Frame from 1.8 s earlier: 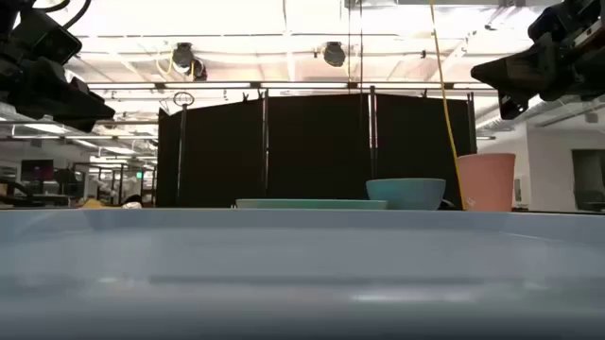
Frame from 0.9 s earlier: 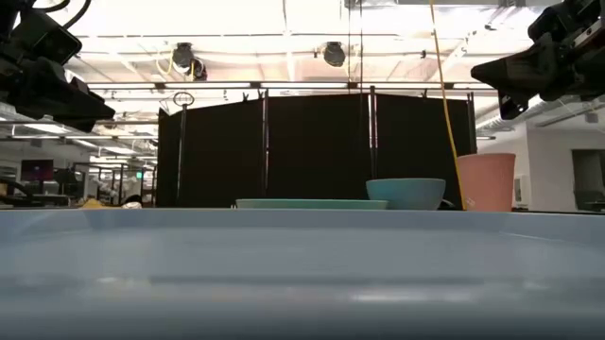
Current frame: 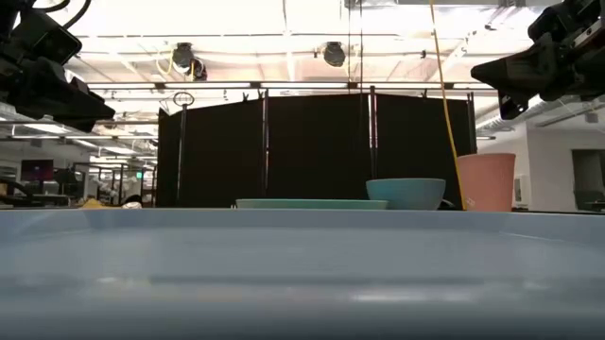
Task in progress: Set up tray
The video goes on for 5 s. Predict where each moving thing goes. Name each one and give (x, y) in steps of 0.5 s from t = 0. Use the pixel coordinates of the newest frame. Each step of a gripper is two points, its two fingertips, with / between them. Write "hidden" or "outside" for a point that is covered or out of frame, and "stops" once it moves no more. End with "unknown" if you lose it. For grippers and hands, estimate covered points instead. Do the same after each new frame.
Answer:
robot's left gripper: (114, 115)/(109, 113) (114, 115)/(109, 113) (114, 115)/(109, 113) (114, 115)/(109, 113) (114, 115)/(109, 113) (114, 115)/(109, 113) (114, 115)/(109, 112) (115, 113)/(110, 112) (128, 69)/(124, 67) (130, 44)/(126, 40) (129, 28)/(125, 23)
robot's right gripper: (475, 98)/(475, 98) (475, 98)/(475, 98) (475, 98)/(475, 98) (475, 98)/(475, 98) (474, 89)/(474, 89) (474, 87)/(474, 87) (473, 53)/(473, 53) (465, 64)/(465, 64) (445, 87)/(442, 89) (388, 68)/(377, 70) (348, 149)/(339, 142)

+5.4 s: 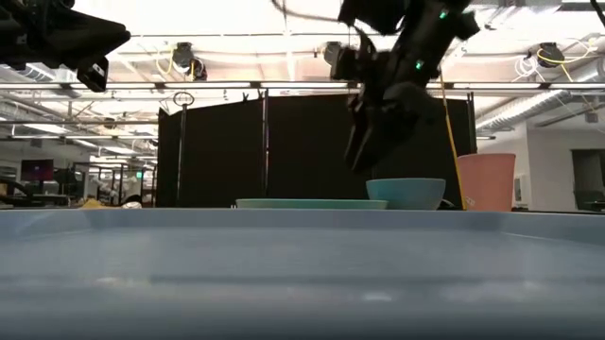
green plate: (311, 209) (311, 209) (311, 209) (315, 208) (326, 208) (337, 204) (323, 177) (300, 127) (285, 61) (280, 26) (283, 19)
blue ribbed bowl: (406, 196) (406, 196) (406, 196) (406, 196) (413, 196) (426, 196) stops
robot's left gripper: (129, 34)/(125, 29) (129, 35)/(125, 30) (130, 36)/(125, 31) (130, 38)/(126, 33) (130, 38)/(126, 34) (130, 42)/(126, 38) (132, 44)/(128, 40) stops
robot's right gripper: (357, 186)/(350, 180) (368, 200)/(360, 194) (367, 211)/(360, 204) (362, 228)/(356, 222) (358, 222)/(358, 222) (359, 220)/(359, 220) (340, 193)/(340, 193) (320, 136)/(320, 136) (307, 59)/(307, 59) (311, 19)/(311, 19) outside

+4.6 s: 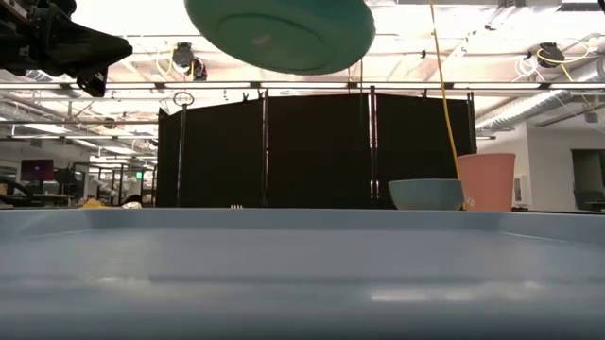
green plate: (280, 22) (284, 19) (304, 52) (325, 86) (328, 110) (323, 128) (317, 135) (324, 179) (331, 210) stops
robot's right gripper: (313, 12)/(313, 12) outside (358, 52)/(358, 52) (432, 85)/(432, 85) (505, 122)/(505, 122) (544, 176)/(544, 176) (563, 193)/(561, 193) outside/(564, 218) outside/(539, 224) (463, 115)/(424, 122) (332, 36)/(330, 35)

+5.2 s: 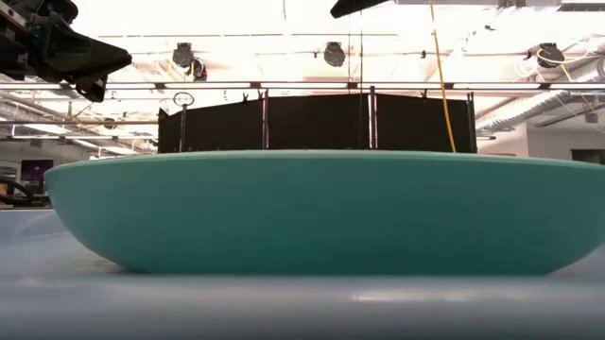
robot's right gripper: (329, 31)/(331, 29) (352, 94)/(358, 93) (370, 131)/(377, 131) (389, 164)/(396, 162) (403, 180)/(411, 178) (409, 189)/(418, 187) (413, 191)/(416, 190) (410, 189)/(410, 189) (388, 174)/(388, 174) (354, 139)/(354, 139) (336, 95)/(336, 95)

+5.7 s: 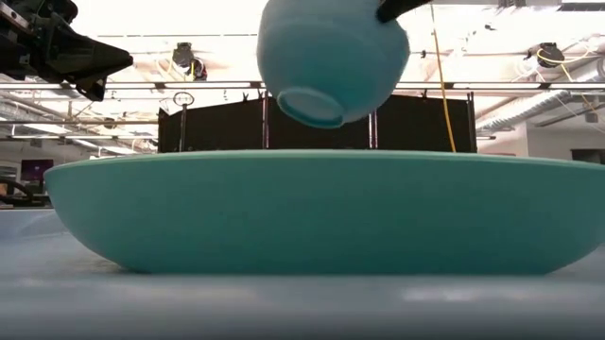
blue ribbed bowl: (332, 54) (332, 68) (328, 97) (334, 105) (329, 109) (324, 112) (323, 113) (318, 127) stops
robot's right gripper: (374, 35)/(374, 35) (395, 66)/(395, 66) (407, 106)/(407, 106) (430, 88)/(430, 88) (433, 103)/(433, 103) (437, 108)/(432, 110) (437, 109)/(431, 110) (446, 104)/(398, 116) (403, 6)/(367, 24) (373, 7)/(361, 11) (399, 68)/(397, 66)

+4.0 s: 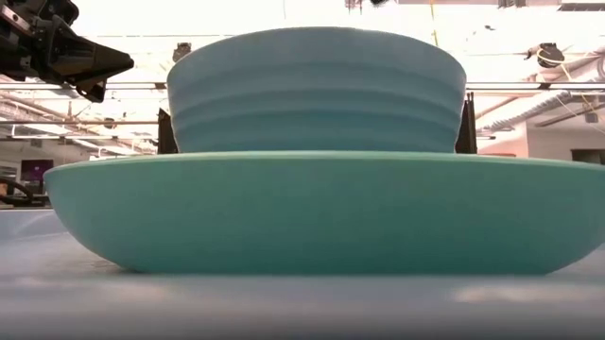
pink cup: (486, 186) (486, 186) (486, 186) (486, 186) (486, 186) (486, 186) (486, 186) (489, 186) (488, 181) (484, 173) (469, 123)
robot's right gripper: (403, 6)/(367, 24) (373, 7)/(361, 11) (399, 68)/(397, 66) (425, 92)/(425, 89) (465, 124)/(466, 122) (486, 151)/(487, 150) (486, 162)/(487, 161) (491, 172)/(491, 172) (489, 171)/(489, 171) (487, 157)/(487, 157) (473, 100)/(473, 100)

